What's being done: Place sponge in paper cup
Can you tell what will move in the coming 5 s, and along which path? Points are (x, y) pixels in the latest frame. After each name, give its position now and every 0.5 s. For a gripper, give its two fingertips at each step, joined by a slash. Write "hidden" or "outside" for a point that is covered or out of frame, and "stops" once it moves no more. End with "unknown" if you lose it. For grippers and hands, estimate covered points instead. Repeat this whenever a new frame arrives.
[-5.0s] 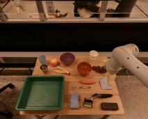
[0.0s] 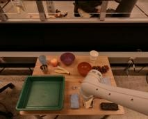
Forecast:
robot's right gripper: (86, 106)/(78, 89) (83, 106)/(74, 90) (82, 106)/(73, 90) (79, 106)/(71, 90) (78, 105)/(70, 89) (75, 105)/(69, 89) (73, 106)/(68, 90) (75, 106)/(70, 89) (74, 108)/(70, 91) (73, 109)/(70, 91) (73, 107)/(71, 90)

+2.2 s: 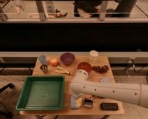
robot's right gripper: (77, 105)/(70, 89) (73, 106)/(68, 89) (74, 106)/(68, 90) (75, 106)/(71, 89) (74, 109)/(69, 92) (73, 108)/(70, 91) (74, 107)/(71, 89) (75, 106)/(73, 89) (75, 106)/(72, 90) stops

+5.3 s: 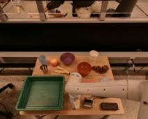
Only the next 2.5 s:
blue sponge: (74, 100) (76, 94) (77, 88) (79, 81) (80, 75) (82, 69)
robot's right gripper: (77, 107)/(72, 91) (76, 105)/(73, 93) (78, 103)/(74, 92) (84, 89)/(81, 78) (84, 72)/(82, 64) (83, 67)/(83, 66)

